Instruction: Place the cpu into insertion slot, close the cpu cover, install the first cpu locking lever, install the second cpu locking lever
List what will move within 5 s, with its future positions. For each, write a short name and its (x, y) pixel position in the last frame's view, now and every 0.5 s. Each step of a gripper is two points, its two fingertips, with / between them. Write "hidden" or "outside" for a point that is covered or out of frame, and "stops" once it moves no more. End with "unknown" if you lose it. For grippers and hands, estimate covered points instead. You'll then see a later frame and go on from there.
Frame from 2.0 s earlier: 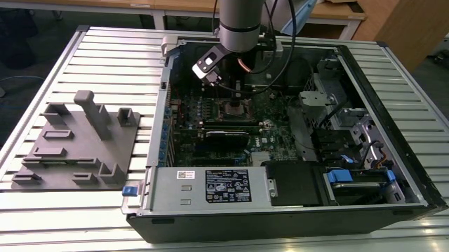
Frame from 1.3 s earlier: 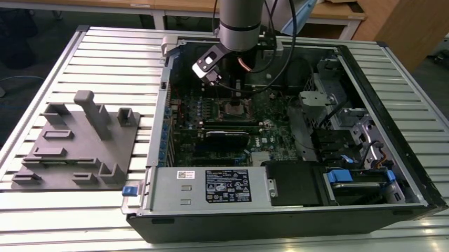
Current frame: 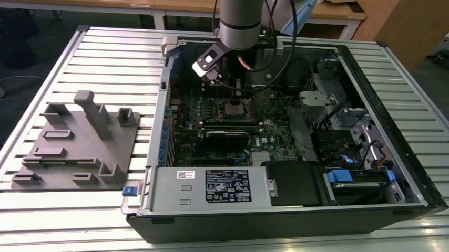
gripper: (235, 109)/(235, 109) (235, 108)/(235, 108) (235, 108)/(235, 108) (235, 108)/(235, 108) (235, 107)/(235, 107) (235, 106)/(235, 106) (236, 104)/(236, 104) (236, 102)/(236, 102) (236, 100)/(236, 99) stops

